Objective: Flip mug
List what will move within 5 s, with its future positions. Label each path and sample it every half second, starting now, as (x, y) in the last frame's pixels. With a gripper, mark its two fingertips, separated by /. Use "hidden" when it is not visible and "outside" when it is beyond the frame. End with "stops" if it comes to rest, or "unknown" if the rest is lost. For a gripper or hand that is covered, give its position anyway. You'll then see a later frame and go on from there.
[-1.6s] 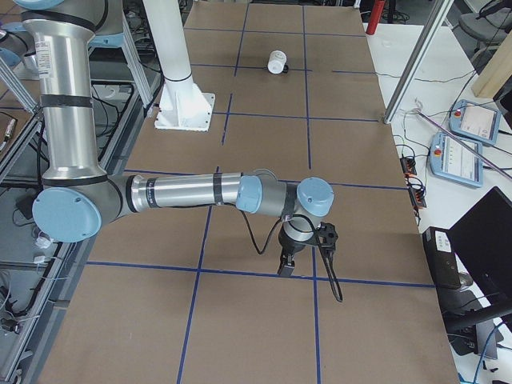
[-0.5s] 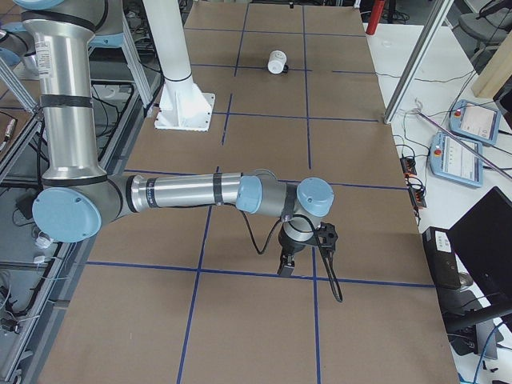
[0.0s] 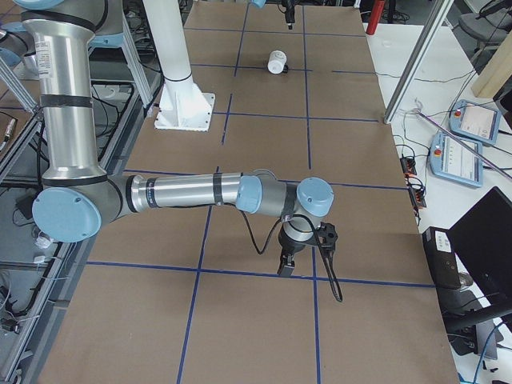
white mug with black handle: (278, 62) (278, 62) (278, 62) (278, 62) (277, 62) (277, 62) (277, 62) (282, 64) (286, 68) (286, 79) (286, 93)
left gripper: (290, 29)/(290, 26) (286, 36)/(285, 34) (281, 43)/(281, 43) (280, 52)/(280, 53) (279, 53)/(279, 54) (278, 55)/(278, 56) (277, 56)/(277, 58) (284, 61)/(283, 60) (289, 66)/(288, 65) (289, 80)/(289, 78) (288, 97)/(288, 94)

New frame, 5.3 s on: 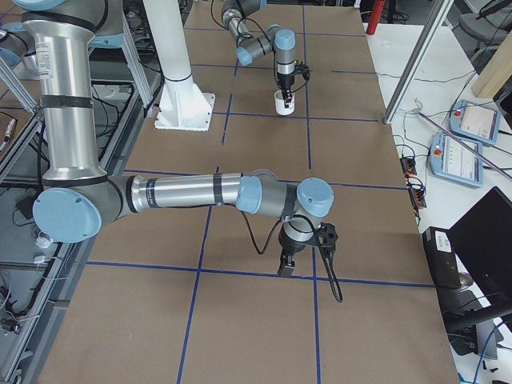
left gripper: (287, 107)/(286, 104) (285, 108)/(285, 105) (291, 83)/(290, 80) (299, 45)/(297, 43) outside outside outside outside outside outside outside

